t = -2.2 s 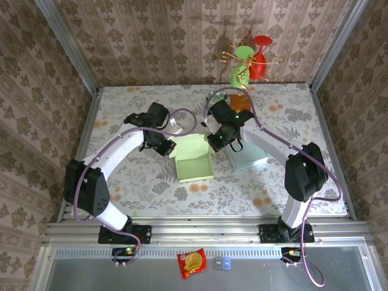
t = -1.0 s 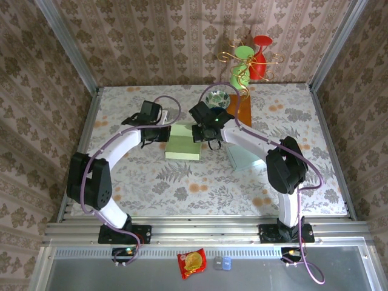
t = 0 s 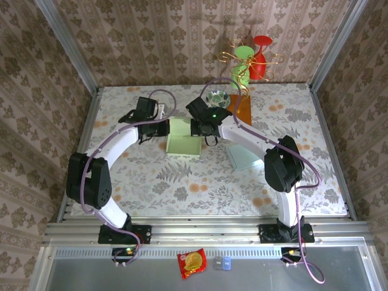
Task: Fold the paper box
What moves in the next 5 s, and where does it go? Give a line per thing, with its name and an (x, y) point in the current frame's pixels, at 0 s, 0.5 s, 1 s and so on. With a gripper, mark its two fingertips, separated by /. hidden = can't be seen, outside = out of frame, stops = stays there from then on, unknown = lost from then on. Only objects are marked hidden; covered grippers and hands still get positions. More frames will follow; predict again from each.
light green paper box: (184, 138) (185, 140) (187, 145) (188, 146) (188, 146) (188, 146) (188, 145) (187, 144) (186, 146) stops
robot's left gripper: (168, 130)/(168, 130) (170, 138)/(170, 138) (171, 140)/(171, 140) (172, 142)/(172, 142) (172, 143)/(172, 143) (172, 143)/(172, 143) (168, 142)/(174, 143) (164, 142)/(175, 142) (150, 143)/(159, 137) (160, 151)/(168, 146) (166, 156)/(172, 152)
robot's right gripper: (199, 129)/(200, 129) (201, 136)/(201, 136) (194, 138)/(205, 141) (195, 128)/(198, 138) (191, 130)/(192, 138) (191, 132)/(191, 136) (190, 133)/(190, 133) (189, 135)/(189, 136) (189, 140)/(189, 141) (192, 151)/(192, 152) (192, 154)/(193, 157)

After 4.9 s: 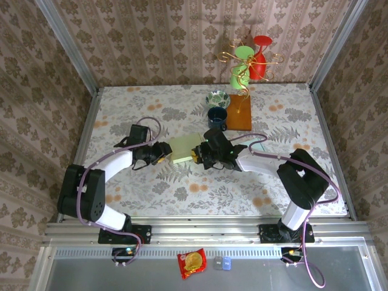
light green paper box: (186, 149) (187, 149) (188, 149) (189, 150) (190, 151) (190, 158) (192, 164) (193, 164) (192, 163) (188, 161) (187, 159)
robot's left gripper: (165, 157)/(171, 152) (167, 156)/(171, 153) (165, 155)/(171, 151) (164, 150)/(171, 146) (168, 152)/(173, 149) (171, 159)/(174, 157) (170, 165)/(175, 163) (172, 164)/(177, 162) (174, 163)/(175, 163) (171, 163)/(171, 163) (169, 163)/(170, 163)
robot's right gripper: (192, 154)/(193, 156) (197, 152)/(201, 160) (208, 138)/(216, 143) (200, 145)/(210, 147) (201, 150)/(208, 151) (203, 159)/(208, 160) (205, 163)/(215, 164) (202, 159)/(212, 161) (203, 160)/(213, 163) (196, 157)/(207, 161) (190, 151)/(197, 155)

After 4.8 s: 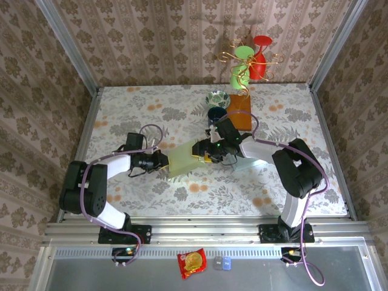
light green paper box: (186, 159) (189, 159) (193, 159) (194, 163) (195, 167) (199, 169) stops
robot's left gripper: (169, 164)/(170, 163) (161, 159)/(168, 156) (179, 156)/(187, 173) (181, 162)/(186, 181) (183, 164)/(187, 179) (187, 165)/(189, 176) (188, 163)/(191, 173) stops
robot's right gripper: (192, 154)/(201, 158) (191, 150)/(196, 153) (203, 153)/(207, 160) (205, 158)/(208, 167) (204, 162)/(207, 171) (205, 162)/(211, 175) (214, 151)/(219, 166) (217, 155)/(222, 164) (208, 160)/(213, 167) (209, 162)/(213, 166) (215, 149)/(221, 154)

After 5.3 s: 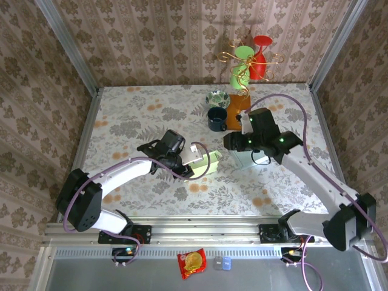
light green paper box: (201, 166) (201, 166) (201, 166) (201, 166) (200, 166) (200, 166) (200, 166) (200, 166) (199, 165) (198, 163) (196, 158)
robot's left gripper: (189, 164)/(192, 172) (189, 164)/(192, 172) (189, 163)/(192, 172) (189, 164)/(193, 172) (189, 164)/(193, 172) (189, 164)/(192, 171) (189, 164)/(192, 171) (190, 162)/(193, 170) (188, 159)/(192, 168) (181, 148)/(190, 161) (169, 154)/(177, 161)
robot's right gripper: (224, 141)/(232, 141) (220, 158)/(228, 153) (218, 156)/(223, 153) (218, 156)/(221, 154) (217, 154)/(218, 154) stops

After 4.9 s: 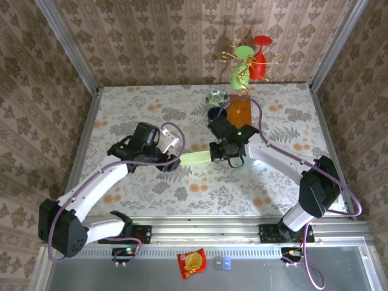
robot's left gripper: (169, 153)/(178, 161) (171, 154)/(177, 158) (173, 151)/(177, 154) (176, 151)/(177, 152) (177, 149)/(177, 149) (178, 149)/(178, 149) (178, 151)/(178, 151) (178, 153)/(178, 153) (179, 153)/(179, 153) (179, 153)/(179, 153) (175, 153)/(181, 153)
robot's right gripper: (216, 155)/(217, 155) (214, 154)/(215, 154) (215, 153)/(215, 153) (214, 153)/(215, 153) (214, 153)/(215, 153) (214, 153)/(215, 153) (215, 153)/(215, 153) (213, 149)/(224, 154) (215, 139)/(218, 154) (212, 147)/(214, 158) (214, 150)/(216, 160)

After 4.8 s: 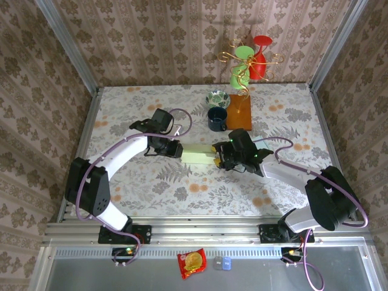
light green paper box: (198, 154) (198, 153) (198, 154) (198, 154) (198, 158) (198, 163) (198, 168) stops
robot's left gripper: (177, 154)/(180, 154) (172, 148)/(178, 146) (176, 150)/(182, 149) (179, 150)/(182, 150) (178, 152)/(180, 152) (177, 169)/(180, 169) (177, 163)/(181, 163) (155, 144)/(171, 138) (132, 145)/(152, 137) (122, 145)/(143, 139) (114, 146)/(136, 145)
robot's right gripper: (213, 149)/(215, 159) (213, 151)/(215, 160) (212, 151)/(215, 160) (212, 151)/(215, 160) (216, 140)/(219, 152) (215, 149)/(220, 160) (218, 154)/(225, 164) (267, 130)/(282, 147) (273, 153)/(295, 159) (266, 137)/(287, 140) (263, 132)/(284, 135)

